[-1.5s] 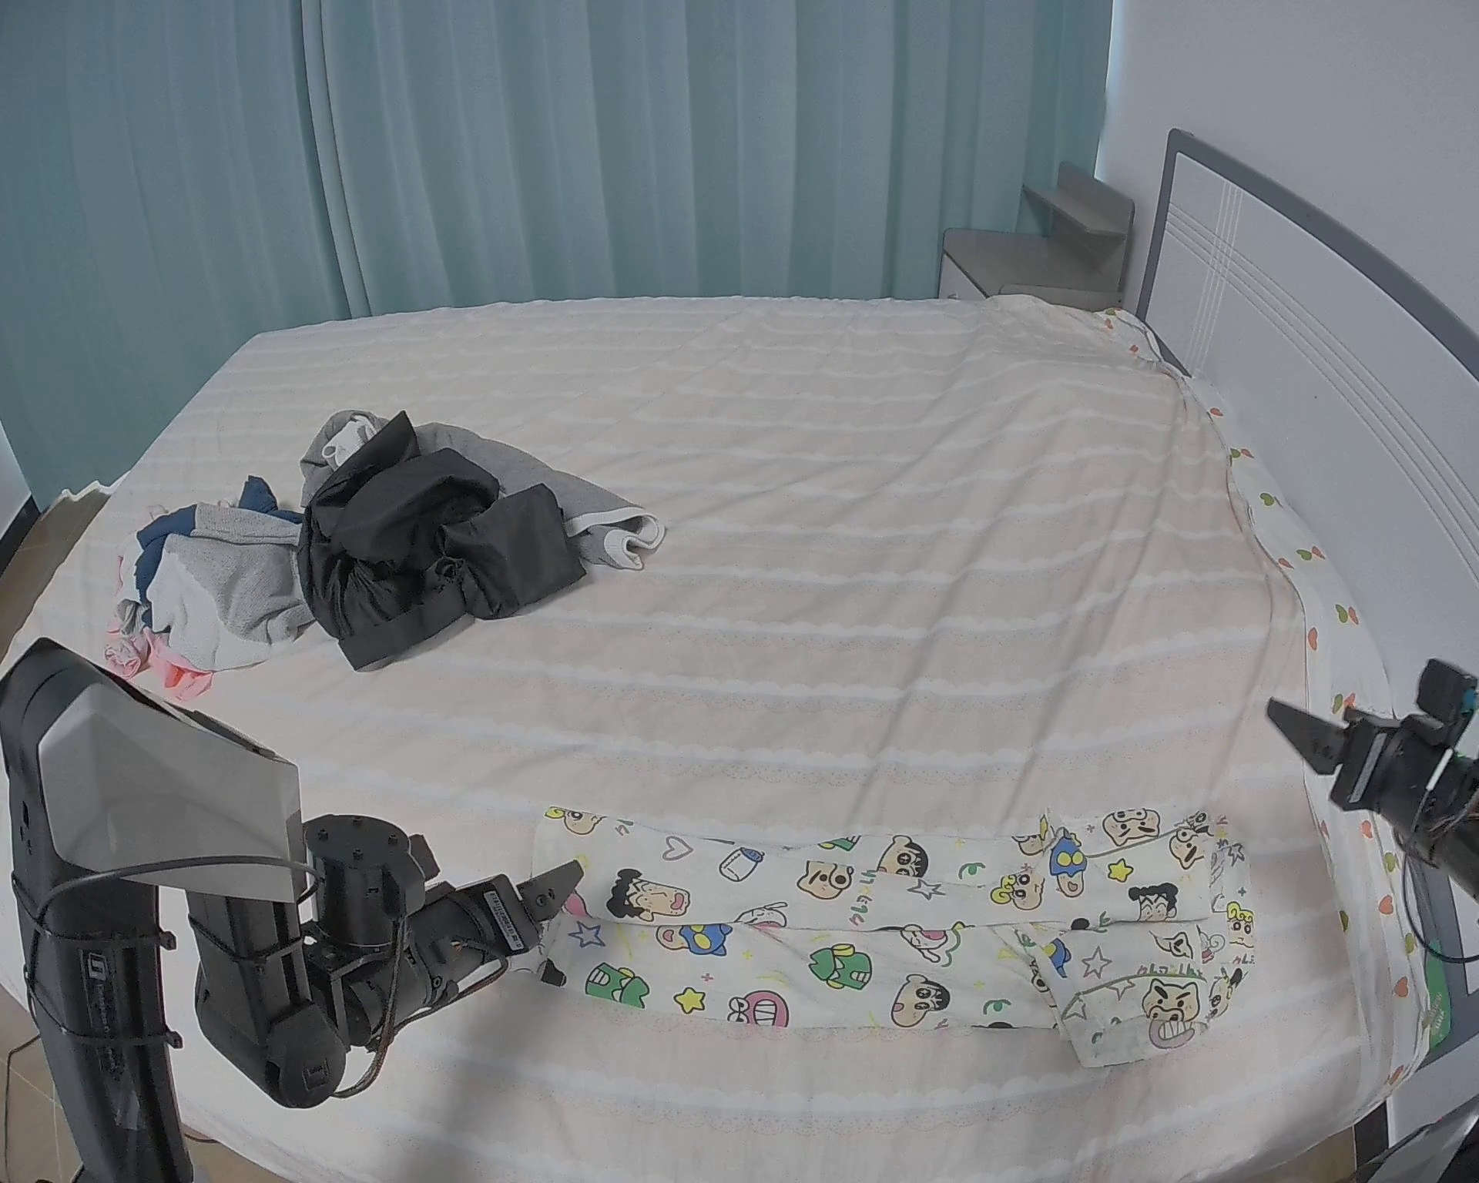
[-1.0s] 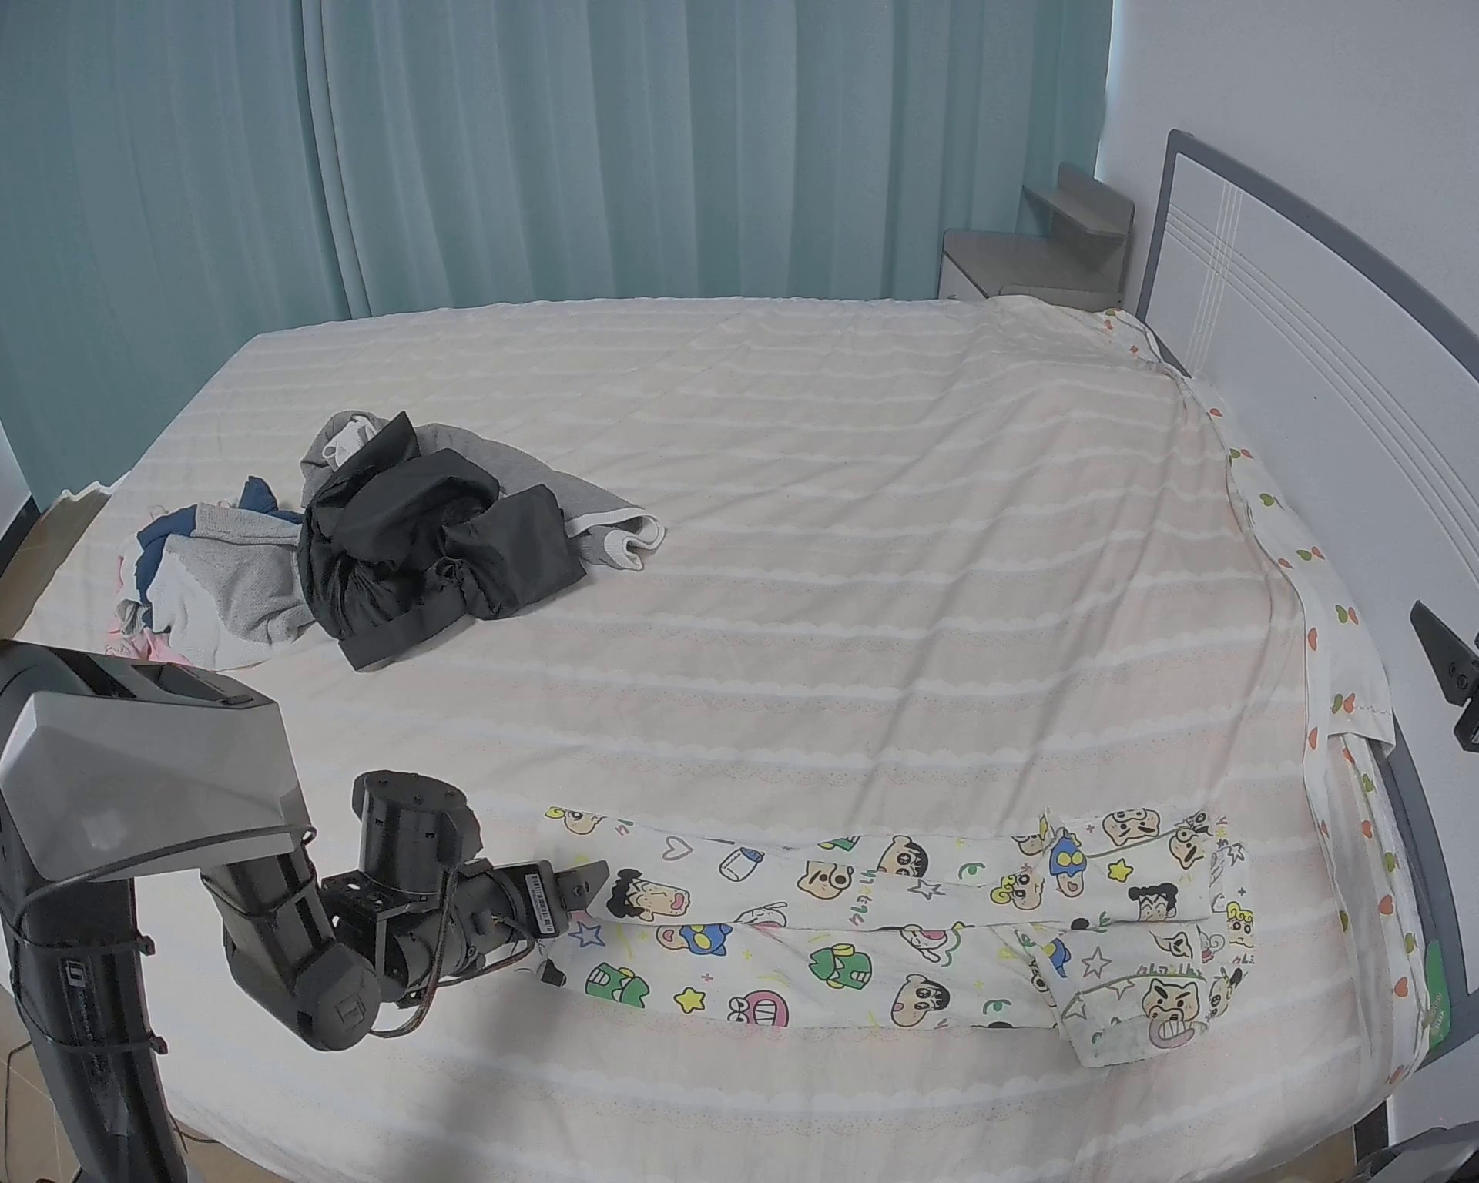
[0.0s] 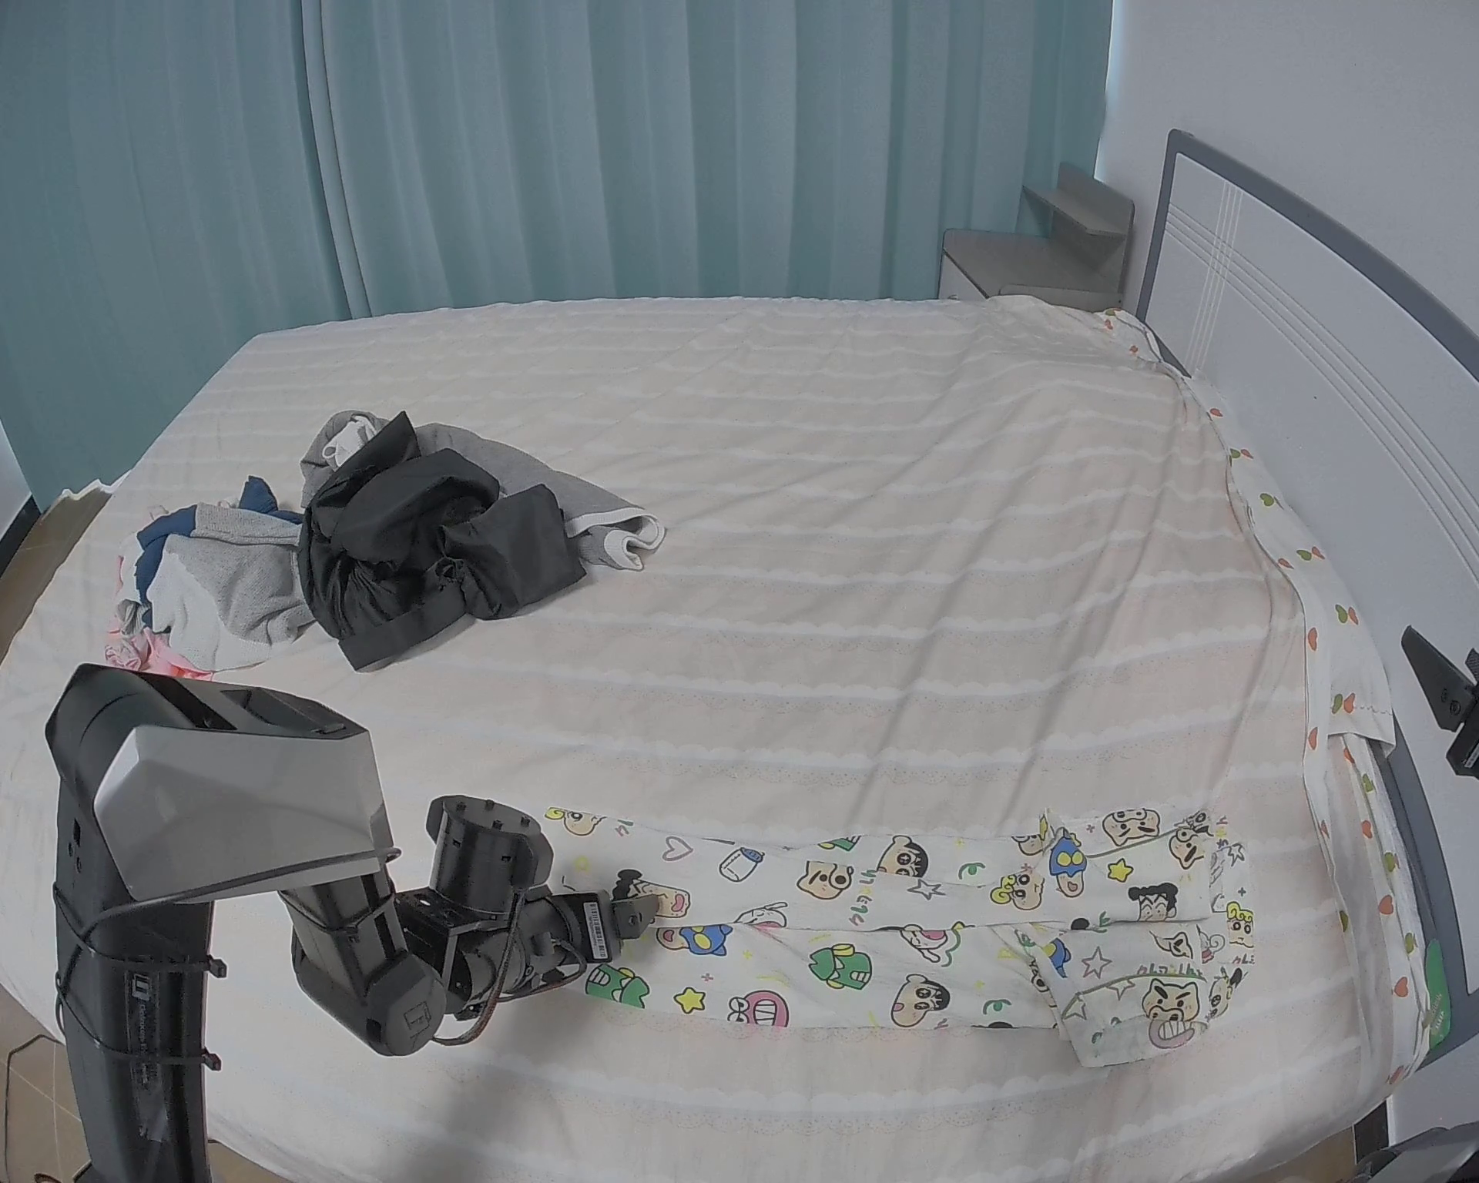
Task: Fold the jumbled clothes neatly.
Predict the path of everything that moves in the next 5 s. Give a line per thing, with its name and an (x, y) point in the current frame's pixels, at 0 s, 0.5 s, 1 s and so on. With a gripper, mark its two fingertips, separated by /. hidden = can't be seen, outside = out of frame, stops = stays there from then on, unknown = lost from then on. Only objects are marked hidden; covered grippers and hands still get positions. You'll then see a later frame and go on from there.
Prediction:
white cartoon-print shirt: (906, 931) (906, 931) (906, 931) (910, 931) (905, 933) (872, 934) (787, 934) (690, 935) (665, 934) (687, 932) (731, 926)
left gripper: (656, 908)/(608, 947) (652, 906)/(605, 946) (648, 904)/(601, 945) (651, 920)/(636, 934) (626, 924)/(621, 931) (573, 919)/(569, 926) (468, 891)/(464, 898) (352, 859)/(347, 866) (360, 837)/(356, 845) (453, 824)/(448, 832) (615, 806)/(611, 815)

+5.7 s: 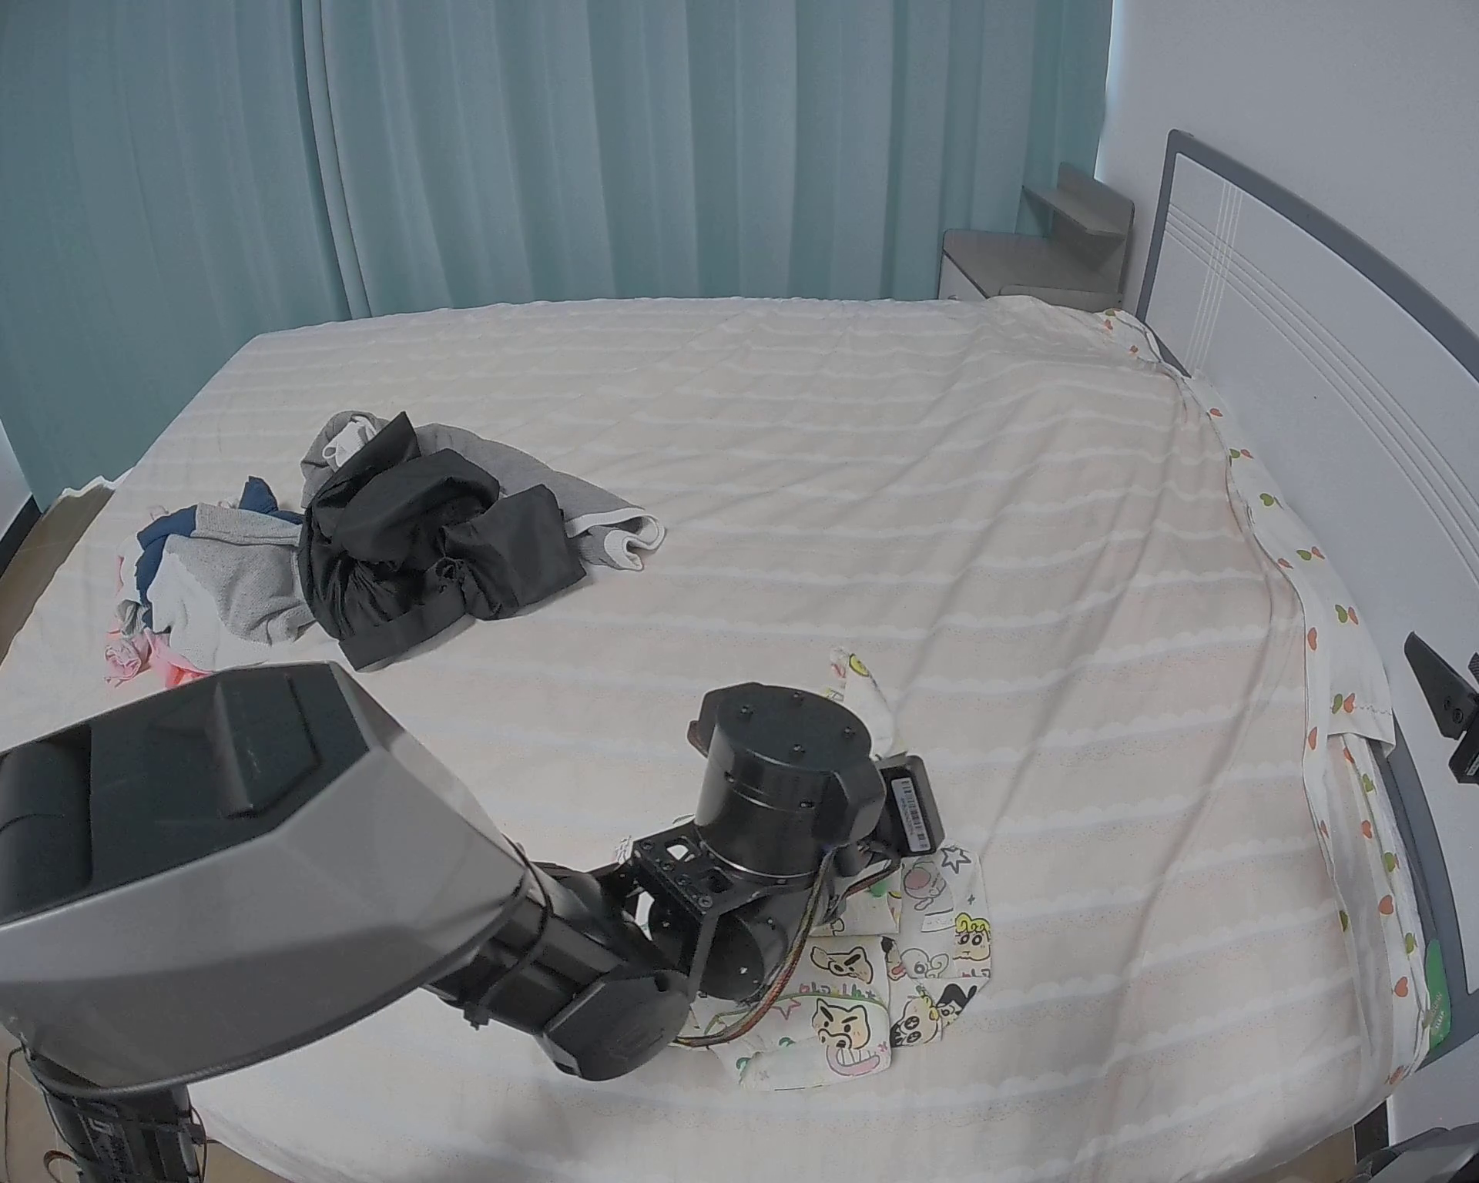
white cartoon-print shirt: (790, 910) (797, 915) (820, 938) (820, 938) (820, 927) (818, 903) stops
left gripper: (913, 797)/(908, 806) (943, 781)/(936, 797) (989, 707)/(931, 827) (835, 766)/(793, 878) (695, 816)/(663, 919) (656, 824)/(625, 926) (654, 844)/(621, 943) (655, 860)/(618, 956) stops
right gripper: (1407, 633)/(1412, 652) (1407, 633)/(1412, 652) (1405, 638)/(1410, 656) (1315, 704)/(1320, 720) (1132, 796)/(1137, 806) (980, 832)/(988, 844) (927, 840)/(948, 868) (933, 834)/(956, 887) (911, 864)/(936, 904) (916, 877)/(934, 907) (944, 878)/(956, 898)

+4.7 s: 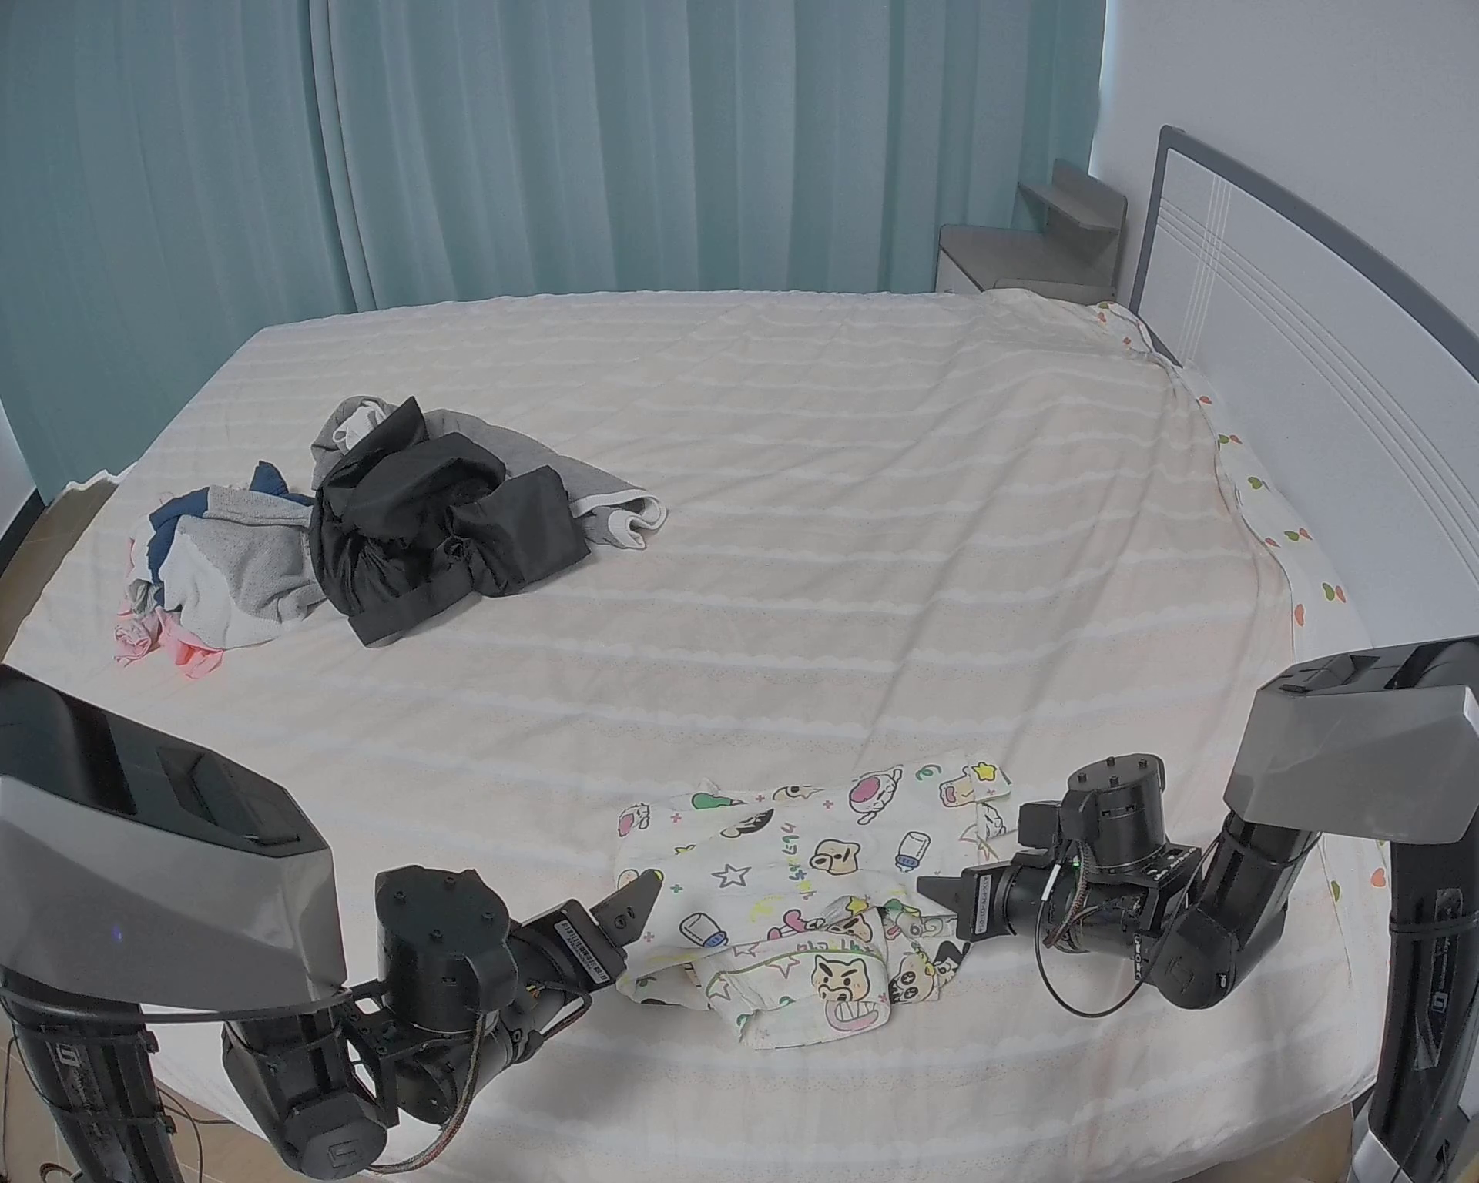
white cartoon-print shirt: (816, 901) (818, 900) (820, 899) (820, 899) (820, 899) (819, 899) (820, 899) (839, 899) stops
right gripper: (917, 883)/(934, 908) (962, 875)/(971, 891) (1000, 873)/(1003, 885) (990, 886)/(1002, 914) (925, 879)/(951, 922) (928, 887)/(943, 912) (964, 890)/(968, 899) (1012, 906)/(1017, 915) (1021, 970)/(1026, 977) (1008, 906)/(1018, 934) (982, 854)/(994, 887)

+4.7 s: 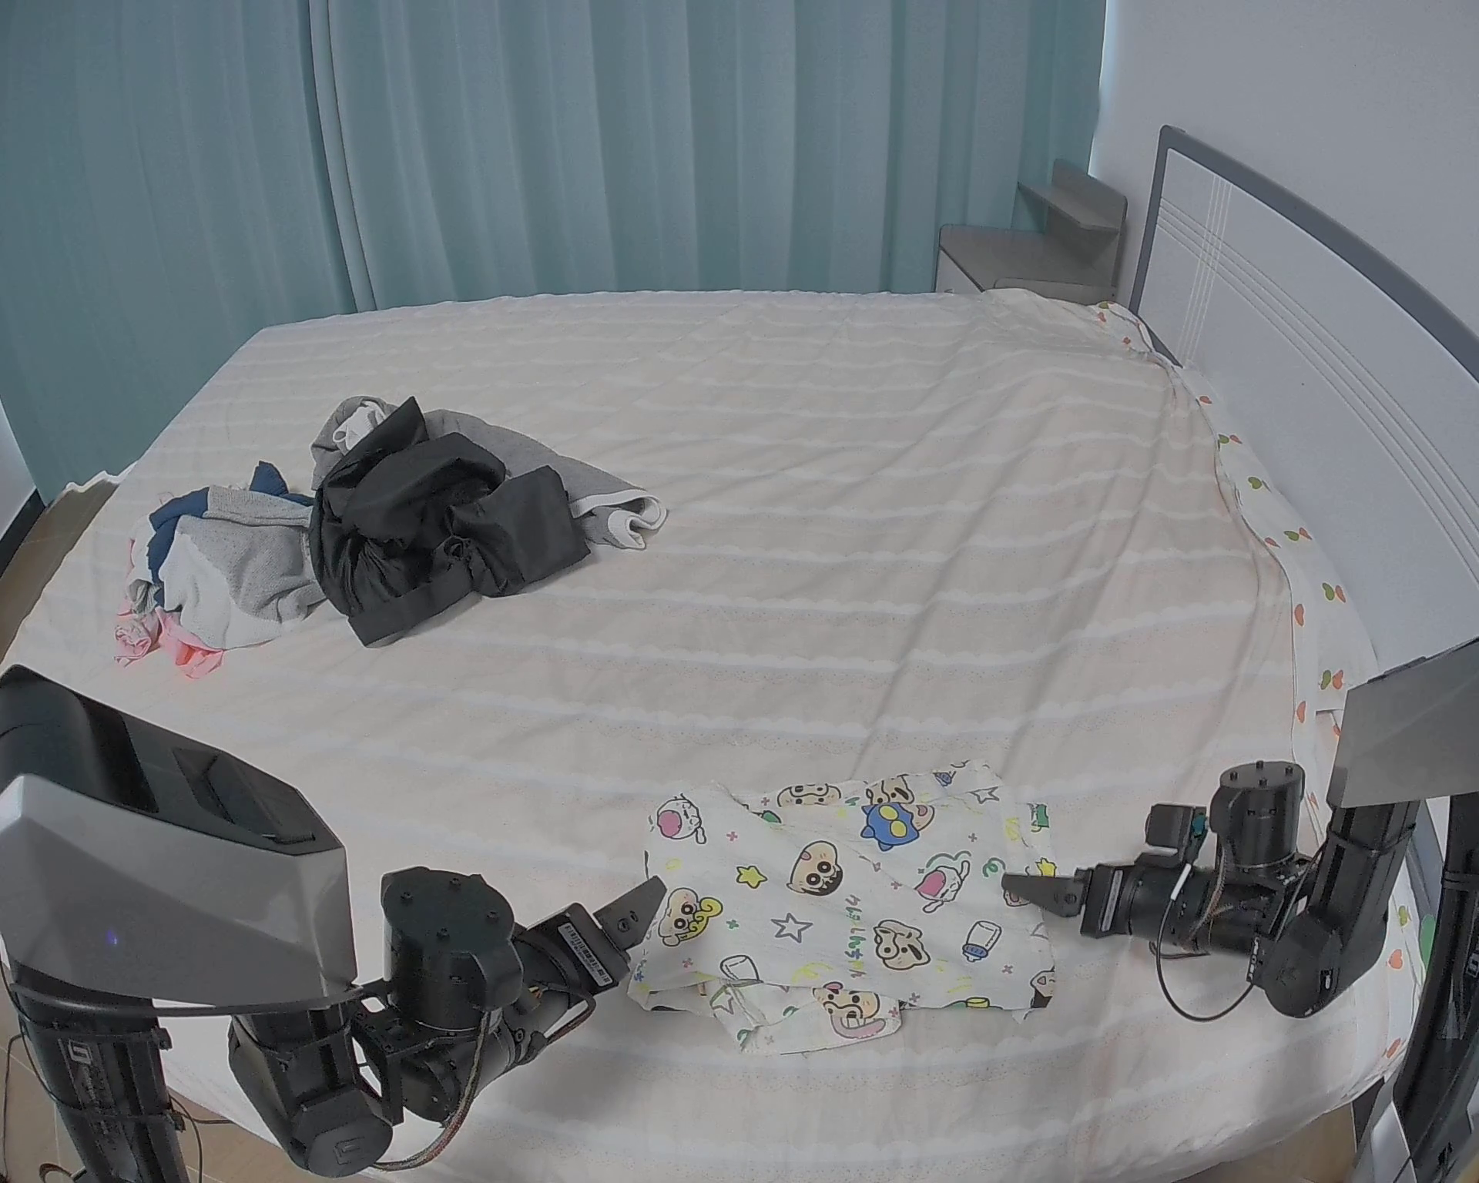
left gripper: (663, 878)/(624, 968) (668, 882)/(628, 971) (673, 885)/(631, 973) (673, 885)/(631, 973) (672, 885)/(631, 973) (669, 884)/(630, 972) (666, 883)/(627, 969) (673, 886)/(632, 961) (701, 900)/(649, 958) (730, 896)/(673, 953) (759, 881)/(701, 946)
right gripper: (1003, 880)/(1014, 917) (968, 837)/(981, 867) (951, 797)/(963, 819) (997, 771)/(1002, 781) (1021, 751)/(1026, 764) (1028, 736)/(1034, 766) (1097, 652)/(1100, 693) (1261, 605)/(1262, 652) (1405, 627)/(1414, 676) (1464, 637)/(1475, 688) (1465, 639)/(1476, 690)

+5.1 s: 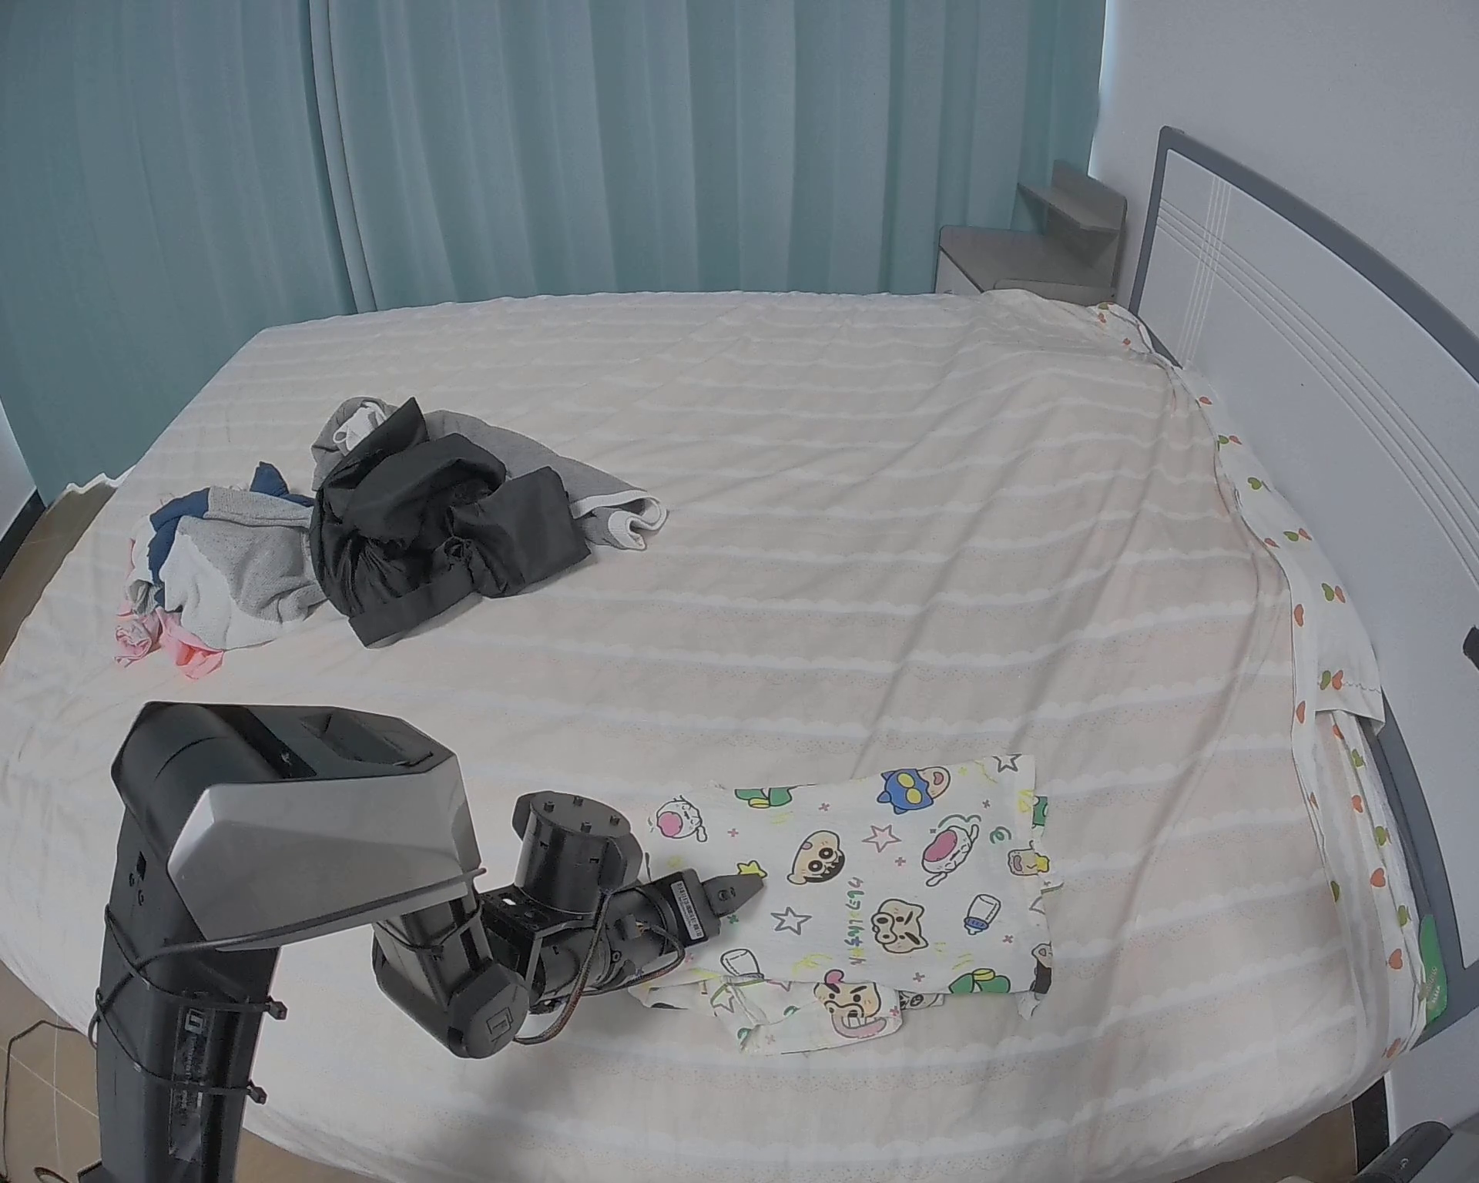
white cartoon-print shirt: (846, 901) (726, 886) (607, 870) (488, 855) (371, 844) (354, 849) stops
left gripper: (765, 878)/(707, 945) (629, 872)/(588, 920) (492, 866)/(468, 894) (356, 860)/(349, 869) (263, 848)/(257, 864) (247, 768)/(230, 826) (278, 690)/(246, 783) (393, 765)/(354, 816) (314, 943)/(222, 896) (147, 974)/(52, 947) (176, 1024)/(76, 977)
right gripper: (1465, 640)/(1477, 691) (1459, 643)/(1475, 698) (1453, 646)/(1474, 705) (1447, 649)/(1472, 712) (1447, 649)/(1472, 712) (1448, 648)/(1473, 711) (1454, 652)/(1475, 711) (1474, 670)/(1477, 716) (1412, 950)/(1467, 890) (1348, 1036)/(1434, 952) (1366, 1007)/(1444, 957)

